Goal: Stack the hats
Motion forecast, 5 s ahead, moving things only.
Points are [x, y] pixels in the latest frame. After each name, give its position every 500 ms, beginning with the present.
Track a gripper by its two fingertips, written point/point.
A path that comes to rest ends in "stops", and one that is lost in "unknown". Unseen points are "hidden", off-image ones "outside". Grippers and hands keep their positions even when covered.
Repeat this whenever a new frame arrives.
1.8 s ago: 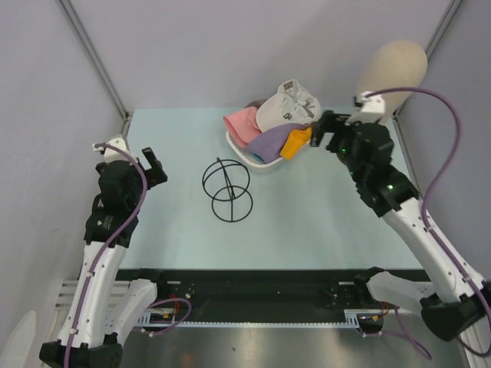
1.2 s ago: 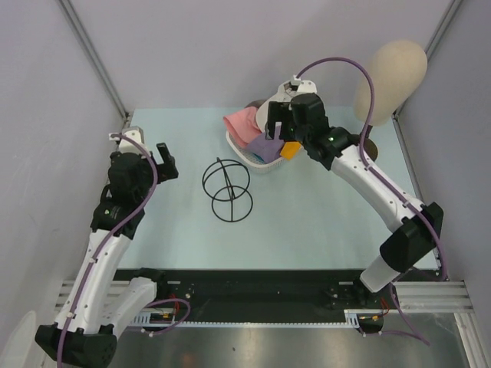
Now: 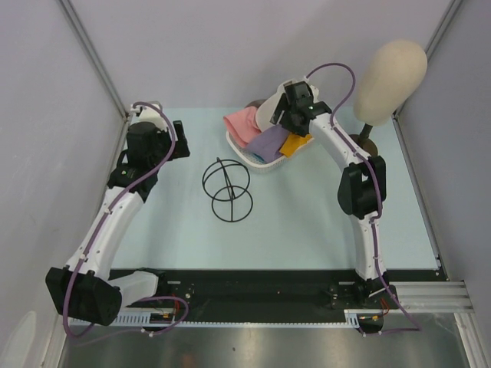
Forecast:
purple bucket hat: [274, 142] [274, 141] [274, 138] [275, 134] [283, 138] [299, 131] [303, 133] [306, 133] [310, 130] [294, 130] [278, 130]
grey bucket hat: [269, 120] [269, 119] [269, 119] [269, 121] [275, 123] [290, 122] [295, 122] [297, 121] [299, 119] [296, 123] [294, 127]
pink bucket hat: [245, 127] [244, 125] [242, 127] [239, 132] [245, 138] [262, 144] [267, 145] [271, 144] [273, 144] [271, 147] [269, 150]
white baseball cap: [287, 106] [285, 105] [280, 105] [274, 108] [276, 112] [289, 109] [289, 109] [288, 107] [292, 107] [291, 109] [291, 112]
yellow hat: [300, 139] [301, 138] [303, 137] [307, 138] [310, 140] [318, 141] stops
robot's left gripper: [157, 143]/[185, 140] [157, 142]/[185, 139] [152, 139]/[181, 136] [152, 146]/[181, 142] [159, 147]/[188, 145] [165, 148]/[193, 147] [170, 148]/[197, 147] [178, 145]/[205, 145] [181, 145]/[208, 147] [182, 145]/[209, 147] [166, 134]/[195, 132]
robot's right gripper: [276, 122]/[294, 131] [285, 126]/[285, 126] [283, 117]/[283, 117] [290, 113]/[290, 113] [298, 113]/[298, 113] [311, 95]/[311, 95] [307, 95]/[307, 95] [312, 94]/[312, 94] [329, 85]/[330, 85] [322, 86]/[322, 86] [338, 86]/[338, 86]

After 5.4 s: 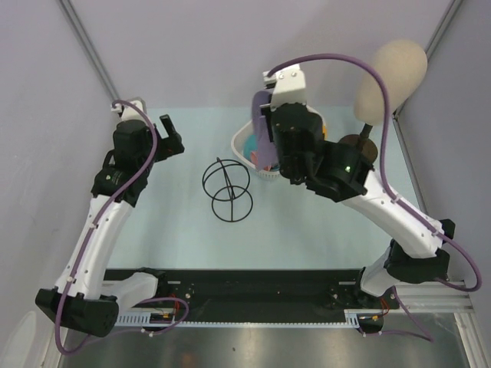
purple bucket hat: [267, 130] [249, 149] [242, 157] [238, 161] [226, 171] [227, 187] stops
robot's left gripper: [150, 144]/[178, 136] [142, 160]/[170, 151] [141, 167]/[169, 158] [136, 176]/[164, 164] [129, 183]/[157, 170] [132, 187]/[160, 173] [156, 186]/[181, 175] [179, 203]/[195, 190] [190, 199]/[192, 195] [193, 201]/[193, 201] [186, 210]/[195, 198]
robot's right gripper: [283, 106]/[283, 106] [266, 117]/[266, 117] [232, 141]/[232, 141] [202, 164]/[202, 164] [192, 194]/[193, 194] [183, 219]/[198, 195] [200, 172]/[223, 149] [250, 136]/[277, 124] [252, 137]/[279, 126] [258, 135]/[287, 127] [263, 129]/[290, 124]

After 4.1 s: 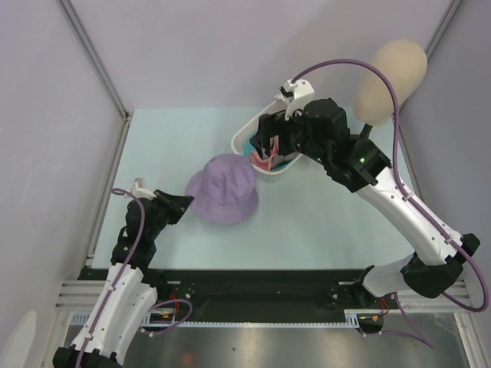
grey bucket hat: [289, 133] [289, 133] [289, 134] [289, 134] [289, 134] [290, 132] [289, 135] [290, 135] [298, 129] [302, 122] [306, 116]
pink bucket hat: [268, 153] [267, 153] [266, 154] [266, 154] [266, 154] [266, 152] [266, 154] [266, 154] [270, 148] [277, 148] [284, 151]
white baseball cap: [290, 114] [290, 114] [290, 114] [288, 116] [288, 116] [287, 116] [287, 117] [287, 117] [286, 119] [284, 120] [283, 122]
robot's left gripper: [191, 198]/[191, 197] [193, 202]/[193, 202] [182, 209]/[194, 193] [158, 198]/[175, 180] [154, 192]/[174, 176] [153, 187]/[174, 172] [153, 186]/[175, 171] [153, 185]/[175, 170] stops
robot's right gripper: [252, 139]/[279, 128] [263, 133]/[292, 126] [262, 131]/[287, 126] [268, 130]/[288, 123] [293, 121]/[293, 121] [279, 124]/[293, 120] [275, 135]/[291, 130] [286, 128]/[288, 127] [305, 114]/[305, 114] [313, 105]/[313, 105] [315, 99]/[315, 99]

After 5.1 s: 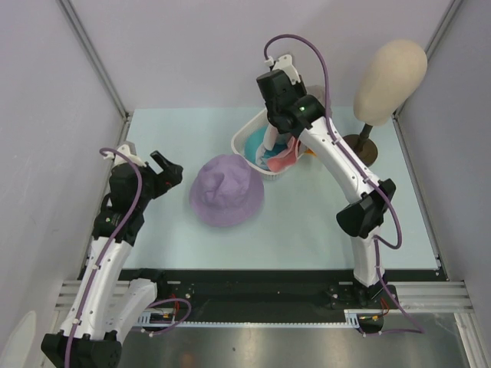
grey bucket hat: [305, 117] [302, 125] [303, 127] [306, 127] [309, 127] [319, 123] [331, 122] [334, 124] [322, 129] [296, 132] [269, 139]
pink bucket hat: [284, 153] [279, 153] [280, 146] [282, 139] [284, 137] [291, 133] [293, 131] [288, 133] [277, 138] [272, 140] [272, 139]
white baseball cap: [283, 123] [281, 126] [280, 125] [279, 128] [279, 131] [281, 131] [285, 128] [290, 125] [294, 123] hidden hidden
robot's left gripper: [158, 180]/[180, 167] [166, 164]/[189, 154] [223, 138]/[245, 143] [269, 126]/[289, 132] [279, 127]/[295, 131] [285, 125]/[285, 125] [274, 120]/[274, 120] [271, 126]/[271, 126] [251, 127]/[273, 126] [201, 99]/[227, 93] [165, 128]/[192, 119]
robot's right gripper: [308, 102]/[308, 102] [288, 113]/[288, 113] [302, 104]/[302, 104] [305, 106]/[305, 106] [306, 108]/[306, 108] [323, 105]/[323, 105] [346, 100]/[346, 100] [352, 104]/[352, 104] [344, 105]/[344, 105] [314, 102]/[314, 102] [266, 110]/[266, 110]

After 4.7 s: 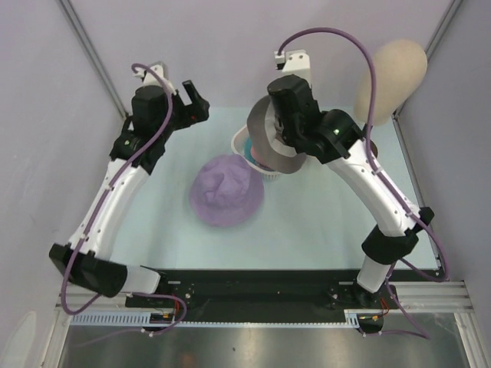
grey bucket hat: [279, 134] [262, 142] [245, 151] [237, 159] [236, 165] [234, 168] [233, 170] [230, 174] [222, 184] stops
robot's left gripper: [180, 110]/[207, 103] [157, 139]/[185, 130] [153, 165]/[178, 153] [170, 179]/[186, 163] [188, 186]/[196, 169] [181, 182]/[187, 166] [190, 171]/[193, 160] [196, 167]/[196, 167] [186, 177]/[186, 177] [186, 186]/[186, 186] [186, 185]/[186, 185]
robot's right gripper: [294, 104]/[294, 104] [248, 119]/[248, 119] [223, 155]/[223, 155] [208, 169]/[208, 169] [202, 183]/[202, 183] [203, 183]/[203, 183] [203, 185]/[203, 185] [200, 188]/[205, 183] [200, 185]/[224, 165] [239, 150]/[263, 141] [253, 153]/[272, 149]

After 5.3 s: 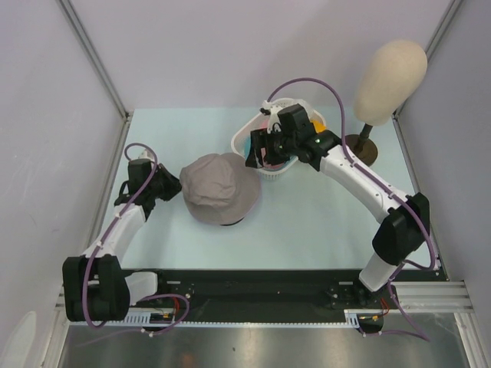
robot's left gripper: [185, 184]/[185, 184] [184, 181]/[184, 181] [184, 181]/[184, 181] [184, 180]/[184, 180] [185, 181]/[185, 181] [185, 183]/[185, 183] [149, 187]/[169, 171] [129, 176]/[150, 159] [146, 167]/[170, 155] [149, 161]/[174, 151] [158, 150]/[183, 141]
robot's right gripper: [247, 163]/[264, 159] [249, 172]/[261, 169] [244, 174]/[252, 172] [248, 176]/[248, 176] [249, 182]/[249, 182] [250, 181]/[250, 181] [262, 182]/[279, 178] [304, 135]/[327, 134] [272, 129]/[295, 126] [268, 135]/[285, 133] [275, 130]/[275, 130]

